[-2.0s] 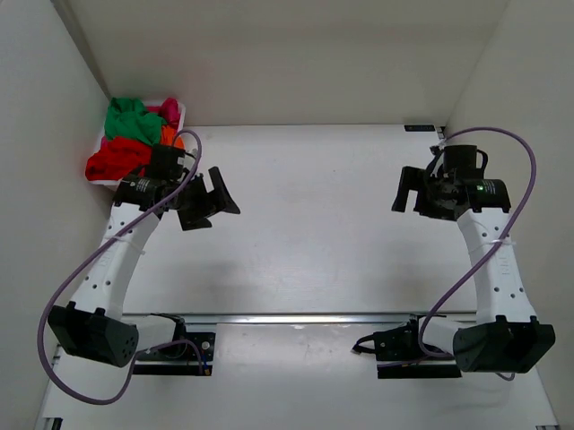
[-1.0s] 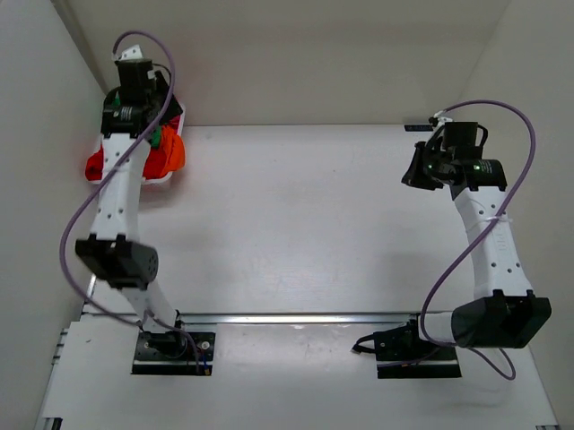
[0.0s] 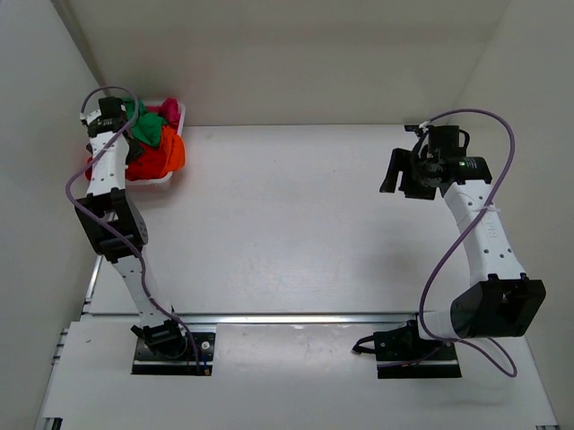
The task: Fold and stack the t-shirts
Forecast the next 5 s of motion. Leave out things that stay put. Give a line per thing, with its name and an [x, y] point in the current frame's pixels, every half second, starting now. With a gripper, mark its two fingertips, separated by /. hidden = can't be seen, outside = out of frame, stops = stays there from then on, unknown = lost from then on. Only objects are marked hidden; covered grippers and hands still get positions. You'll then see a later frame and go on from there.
red t-shirt: [122, 159] [128, 157] [143, 142] [250, 209] [248, 293] stops
robot's left gripper: [116, 174]/[133, 161] [140, 172]/[140, 172] [133, 111]/[136, 109] [193, 138]/[196, 138] [222, 211]/[223, 210] [198, 210]/[216, 203] [226, 256]/[244, 253] [216, 254]/[233, 250] [210, 255]/[227, 251] stops
robot's right gripper: [382, 189]/[403, 193] [382, 194]/[402, 197] [398, 190]/[412, 192] [392, 215]/[404, 215] [342, 247]/[355, 243] [314, 255]/[322, 251] [288, 284]/[298, 278] [280, 281]/[290, 275] [283, 306]/[289, 302] [292, 342]/[297, 335] [287, 351]/[294, 337]

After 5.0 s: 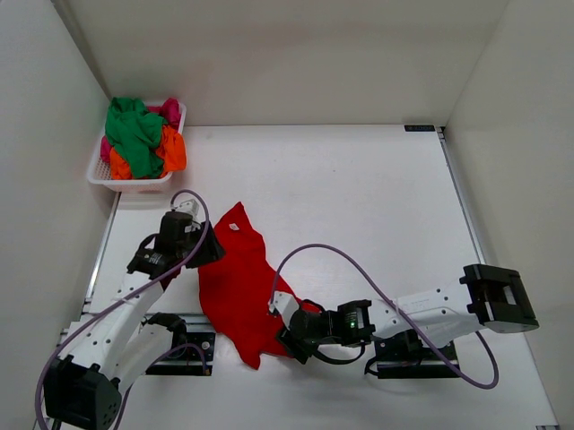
red t-shirt: [246, 291] [246, 291] [249, 283] [264, 254] [288, 234] [321, 211] [327, 211] stops
robot's left gripper: [207, 256]/[224, 251] [206, 258]/[223, 253] [205, 256]/[223, 251] [223, 255]/[237, 253] [236, 255]/[250, 255] [265, 265]/[280, 268] [337, 241]/[350, 245] [353, 258]/[369, 263] [363, 255]/[380, 260] [347, 262]/[359, 265] [333, 270]/[333, 270]
robot's right gripper: [287, 351]/[294, 338] [289, 358]/[293, 348] [274, 310]/[274, 310] [317, 150]/[317, 150] [340, 88]/[340, 88] [372, 98]/[372, 98] [393, 111]/[393, 111] [398, 134]/[398, 134] [405, 138]/[405, 138] [407, 142]/[407, 142] [407, 147]/[407, 147]

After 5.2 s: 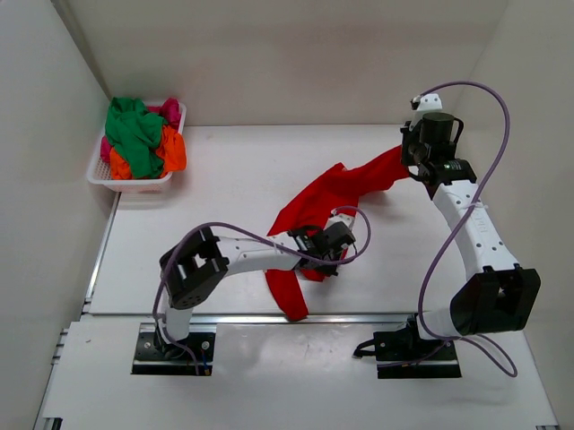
red t-shirt: [326, 212] [325, 218] [325, 221] [324, 222] [324, 222] [325, 222] [325, 222] [320, 212] [317, 189] [328, 170] [303, 167]
robot's left gripper: [331, 267]/[331, 267] [320, 292]/[322, 293] [324, 288]/[342, 300] [320, 289]/[338, 300] [318, 293]/[327, 298] [319, 292]/[333, 301] [318, 287]/[328, 293] [321, 284]/[321, 284] [187, 100]/[187, 100] [177, 97]/[177, 97] [205, 107]/[205, 107]
robot's right gripper: [407, 146]/[407, 146] [404, 167]/[404, 167] [403, 168]/[403, 168] [401, 169]/[401, 169] [401, 173]/[401, 173] [405, 174]/[405, 174] [404, 174]/[404, 174] [407, 179]/[407, 179] [448, 96]/[448, 96] [465, 87]/[465, 87] [413, 62]/[413, 62]

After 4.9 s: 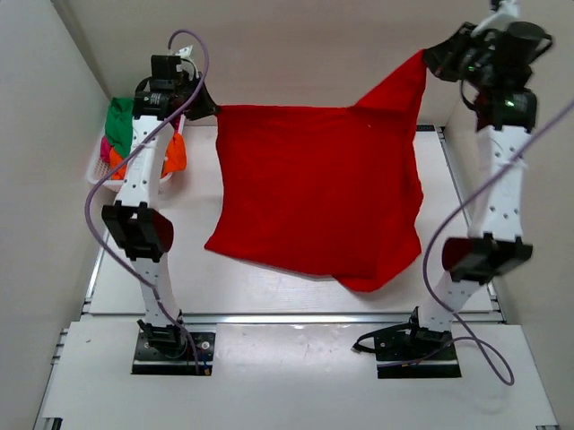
red t-shirt: [321, 184] [265, 128] [301, 158] [273, 188] [298, 143] [314, 127] [299, 167] [304, 133] [307, 135] [300, 193] [305, 221]
robot's left gripper: [216, 108]/[216, 108] [153, 76]/[153, 76] [158, 120]/[158, 120] [187, 73]/[187, 73] [166, 47]/[166, 47] [169, 66]/[169, 66] [197, 82]/[197, 82] [191, 67]/[191, 67] [195, 149]/[195, 149] [180, 174]/[180, 174] [175, 135]/[175, 135]
robot's right gripper: [422, 53]/[422, 53] [429, 75]/[429, 75] [483, 118]/[483, 118] [408, 93]/[408, 93] [468, 23]/[468, 23] [471, 39]/[471, 39] [415, 55]/[415, 55] [425, 36]/[425, 36] [419, 118]/[419, 118] [464, 121]/[464, 121] [457, 93]/[457, 93]

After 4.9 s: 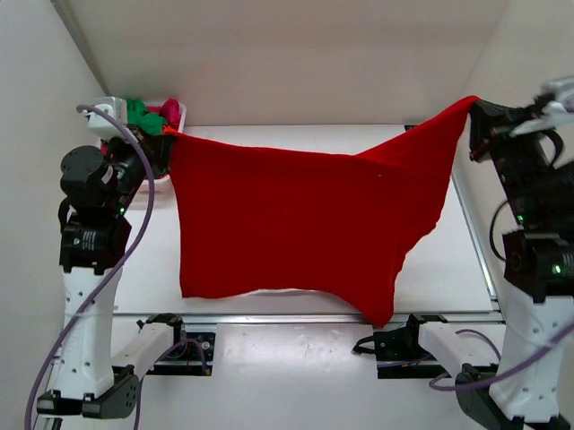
red t-shirt: [305, 219] [309, 200] [312, 116] [291, 184] [289, 221] stops
robot's left gripper: [171, 135]/[171, 135] [202, 133]/[202, 133] [181, 103]/[181, 103] [211, 232]/[211, 232] [206, 249]/[206, 249] [199, 261]/[199, 261] [198, 267]/[198, 267] [195, 270]/[195, 270] [193, 266]/[193, 266] [179, 265]/[196, 255] [196, 272]/[208, 268]
robot's right gripper: [469, 96]/[469, 96] [394, 96]/[394, 96] [434, 74]/[434, 74] [397, 206]/[397, 206] [383, 247]/[383, 247] [372, 243]/[372, 243] [365, 208]/[365, 208] [355, 195]/[355, 195] [348, 193]/[348, 193] [340, 177]/[352, 173] [369, 198]/[380, 197]

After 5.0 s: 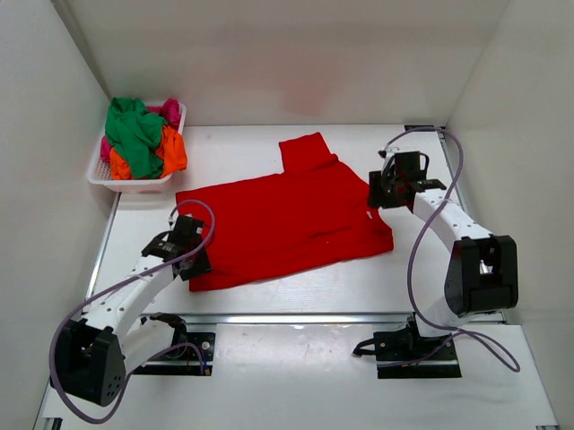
red t-shirt: [286, 219] [286, 219] [286, 219] [287, 218] [299, 209] stops
robot's left gripper: [196, 274]/[208, 270] [199, 227]/[211, 222] [199, 208]/[209, 204] [203, 192]/[212, 189] [223, 166]/[231, 165] [217, 166]/[232, 163] [198, 155]/[213, 150] [204, 170]/[219, 167] [200, 171]/[217, 167] [206, 171]/[220, 167] [216, 170]/[217, 169]
robot's right gripper: [369, 202]/[379, 201] [351, 177]/[358, 175] [333, 182]/[338, 180] [337, 181]/[342, 179] [358, 185]/[364, 185] [361, 179]/[370, 178] [340, 123]/[355, 122] [341, 134]/[355, 135] [338, 136]/[354, 139] [340, 134]/[353, 138] [337, 137]/[350, 141]

